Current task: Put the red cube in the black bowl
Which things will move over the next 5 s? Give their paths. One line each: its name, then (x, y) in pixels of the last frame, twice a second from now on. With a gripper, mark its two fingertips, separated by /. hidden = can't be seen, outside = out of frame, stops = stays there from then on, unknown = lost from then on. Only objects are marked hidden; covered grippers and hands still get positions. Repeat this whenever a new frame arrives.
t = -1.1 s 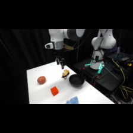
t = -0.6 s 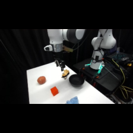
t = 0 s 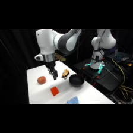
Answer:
red cube: (54, 91) (54, 91) (54, 91) (54, 91) (54, 92) (53, 88) (57, 77) (63, 71) (70, 70) (75, 73) (76, 77)
gripper: (51, 74)/(56, 80) (51, 81)/(55, 87) (52, 84)/(56, 91) (54, 87)/(58, 93) (54, 90)/(57, 93) (54, 86)/(56, 90) (57, 75)/(59, 79) (63, 69)/(66, 72) (70, 68)/(72, 71) (75, 72)/(78, 74) (74, 74)/(79, 78)

